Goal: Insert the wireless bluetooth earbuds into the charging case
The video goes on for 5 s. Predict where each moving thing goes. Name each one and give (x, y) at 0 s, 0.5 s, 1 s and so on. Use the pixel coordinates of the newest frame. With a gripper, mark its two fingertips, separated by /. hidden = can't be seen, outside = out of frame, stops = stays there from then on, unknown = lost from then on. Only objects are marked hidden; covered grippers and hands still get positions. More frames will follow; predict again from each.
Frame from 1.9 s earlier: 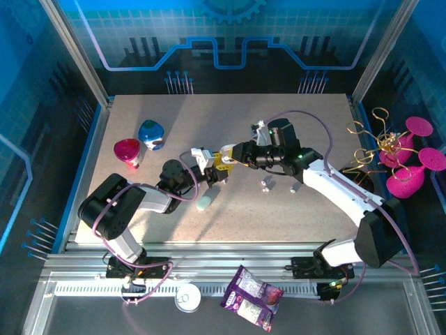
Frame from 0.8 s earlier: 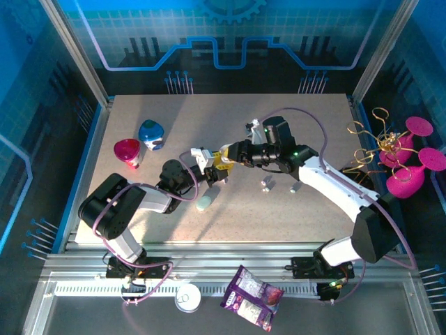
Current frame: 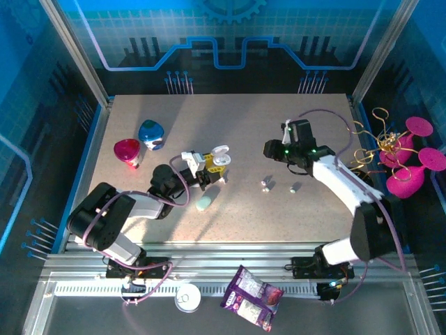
robot's right gripper: (267, 149)/(276, 151) (267, 145)/(277, 145) (270, 147)/(276, 147) (269, 147)/(274, 147) (259, 163)/(264, 162) (253, 174)/(261, 172) (253, 178)/(261, 178) (249, 179)/(257, 179) (243, 175)/(251, 176) (248, 167)/(255, 165) (251, 168)/(255, 165)

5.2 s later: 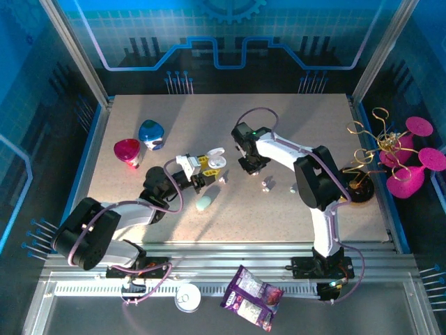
second white earbud: (255, 173) (255, 173) (255, 173) (255, 173) hidden hidden (222, 161) stops
robot's right gripper: (252, 170)/(256, 168) (251, 172)/(255, 169) (252, 173)/(255, 171) (252, 173)/(255, 171) (256, 163)/(259, 161) (240, 155)/(242, 155) (223, 159)/(224, 158) (222, 159)/(224, 158) (223, 160)/(225, 158) (223, 159)/(226, 157) (226, 150)/(234, 146)

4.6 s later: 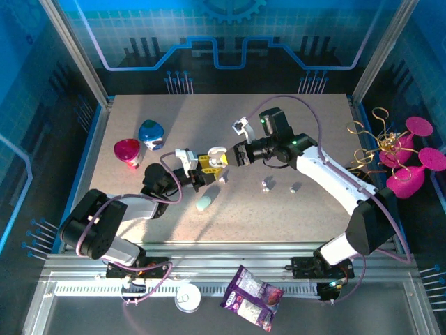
white charging case: (217, 157) (218, 159) (219, 161) (219, 160) (219, 157) (218, 153) (230, 146) (239, 142) (244, 132) (249, 133) (249, 133)
robot's left gripper: (218, 160)/(221, 167) (218, 161)/(221, 168) (219, 161)/(222, 169) (219, 159)/(221, 167) (218, 154)/(221, 161) (217, 152)/(221, 159) (210, 149)/(222, 170) (203, 159)/(218, 177) (200, 166)/(217, 183) (194, 183)/(212, 196) (199, 185)/(217, 199)
robot's right gripper: (223, 158)/(227, 156) (225, 148)/(234, 143) (221, 147)/(233, 142) (224, 154)/(235, 151) (225, 150)/(227, 158) (221, 153)/(221, 156) (232, 147)/(233, 149) (241, 141)/(243, 143) (244, 131)/(247, 133) (250, 135)/(265, 141) (253, 149)/(269, 152)

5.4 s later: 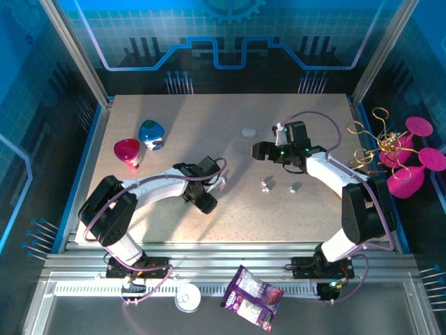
mint green charging case: hidden hidden hidden (238, 175) (242, 176) (243, 169) (246, 160) (247, 156) (244, 158) stops
robot's left gripper: (195, 195)/(208, 207) (198, 201)/(205, 207) (214, 184)/(220, 191) (235, 175)/(239, 183) (239, 178)/(243, 187) (236, 165)/(246, 187) (240, 153)/(247, 173) (241, 155)/(246, 170) stops
robot's right gripper: (254, 152)/(270, 154) (254, 151)/(270, 153) (256, 157)/(269, 161) (244, 176)/(251, 181) (242, 179)/(244, 181) (248, 169)/(248, 171) (252, 157)/(251, 160) (253, 155)/(251, 158) (249, 156)/(248, 159) stops

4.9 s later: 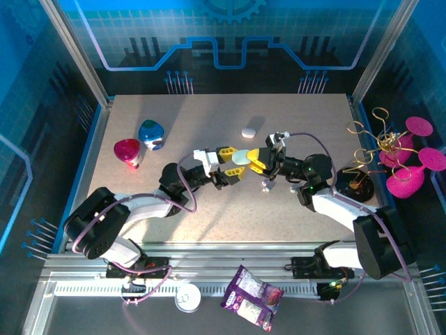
mint green charging case: (242, 157) (242, 158) (235, 154) (235, 161) (236, 166) (236, 165) (235, 168) stops
robot's left gripper: (241, 153)/(246, 167) (241, 155)/(245, 165) (233, 153)/(236, 161) (235, 165)/(236, 173) (235, 165)/(235, 173) (235, 165)/(235, 173) (235, 170)/(235, 178) stops
robot's right gripper: (248, 156)/(246, 158) (249, 154)/(246, 159) (257, 156)/(260, 153) (246, 178)/(253, 159) (238, 175)/(245, 159) (243, 166)/(250, 154) (248, 160)/(258, 147) (244, 172)/(251, 154) (235, 175)/(240, 161) (239, 166)/(245, 154) (241, 166)/(242, 163)

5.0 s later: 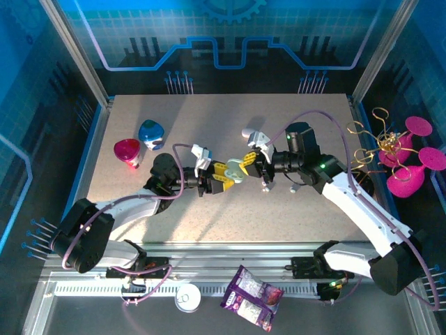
mint green charging case: (235, 171) (236, 171) (236, 167) (235, 166) (235, 166) (233, 163) (231, 163) stops
mint green earbud: (266, 190) (266, 190) (266, 190) (266, 190) (266, 190) (266, 190) (266, 190) hidden hidden (252, 196) (252, 196)
robot's left gripper: (234, 173)/(233, 181) (234, 170)/(234, 183) (234, 164)/(234, 181) (234, 168)/(234, 176) (233, 168)/(233, 176) (230, 164)/(231, 171) (229, 164)/(229, 172) stops
robot's right gripper: (241, 165)/(242, 164) (242, 164)/(242, 164) (242, 159)/(242, 159) (241, 159)/(241, 159) (245, 159)/(252, 146) (267, 151)/(280, 145) (277, 177)/(292, 176) (264, 188)/(272, 187) (253, 192)/(260, 190) (245, 188)/(252, 186) (243, 190)/(250, 188)

